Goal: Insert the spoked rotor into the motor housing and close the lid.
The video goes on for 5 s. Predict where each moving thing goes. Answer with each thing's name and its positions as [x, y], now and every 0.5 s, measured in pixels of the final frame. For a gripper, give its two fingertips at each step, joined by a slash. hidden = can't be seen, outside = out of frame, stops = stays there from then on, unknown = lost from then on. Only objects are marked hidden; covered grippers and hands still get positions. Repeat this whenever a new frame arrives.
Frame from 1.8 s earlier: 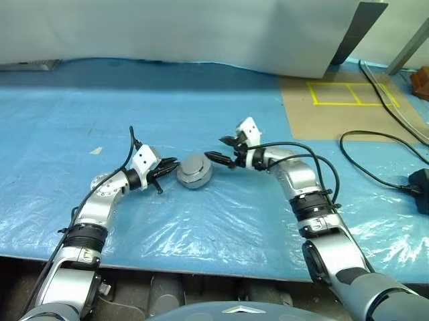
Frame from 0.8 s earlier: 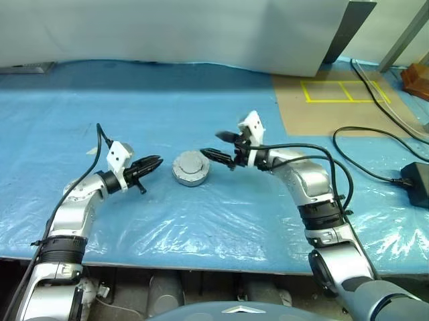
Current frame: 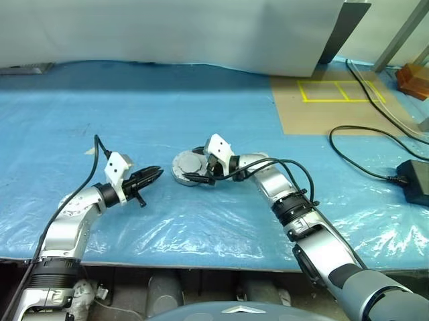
round gray motor housing with lid: [189, 168] [188, 168] [190, 165] [194, 164] [196, 163] [199, 164] stops
left gripper: [160, 167]/[164, 170] [162, 165]/[165, 168] [164, 164]/[167, 167] [168, 164]/[171, 167] [176, 163]/[179, 166] [180, 162]/[183, 165] [186, 160]/[190, 163] stops
right gripper: [183, 175]/[192, 150] [182, 173]/[189, 152] [184, 170]/[191, 151] [186, 168]/[194, 150] [188, 167]/[197, 149] [191, 166]/[200, 149] [193, 167]/[202, 148] [192, 169]/[203, 147] [209, 162]/[219, 152] [214, 163]/[216, 159] [209, 167]/[206, 163]

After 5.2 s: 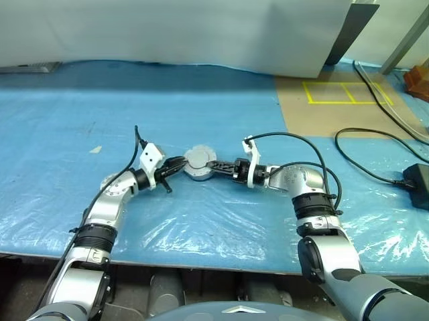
round gray motor housing with lid: [200, 162] [197, 160] [190, 159] [181, 141] [172, 127] [174, 128] [175, 130] [176, 127] [113, 111] [100, 136] [92, 144]
left gripper: [184, 157]/[188, 161] [182, 157]/[186, 160] [168, 135]/[172, 138] [161, 131]/[162, 138] [160, 128]/[159, 139] [180, 119]/[178, 132] [185, 119]/[183, 130] [184, 115]/[182, 126] [118, 97]/[119, 108] [107, 124]/[107, 135] [64, 134]/[62, 144]
right gripper: [208, 168]/[206, 164] [208, 169]/[205, 165] [203, 168]/[200, 163] [196, 152]/[193, 146] [190, 139]/[187, 133] [192, 140]/[189, 134] [193, 142]/[189, 135] [193, 140]/[189, 133] [189, 137]/[186, 128] [188, 140]/[185, 132] [188, 140]/[184, 133]

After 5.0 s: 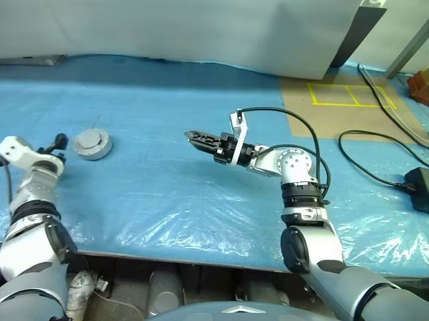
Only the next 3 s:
left gripper: [64, 134]/[62, 144] [126, 137]/[135, 146] [179, 136]/[196, 144] [176, 125]/[195, 132] [170, 118]/[190, 125] [164, 115]/[184, 122] [158, 112]/[179, 119]
right gripper: [188, 140]/[184, 133] [206, 131]/[212, 127] [219, 129]/[231, 127] [214, 127]/[227, 124] [214, 124]/[227, 120] [209, 125]/[223, 121] [205, 126]/[220, 122]

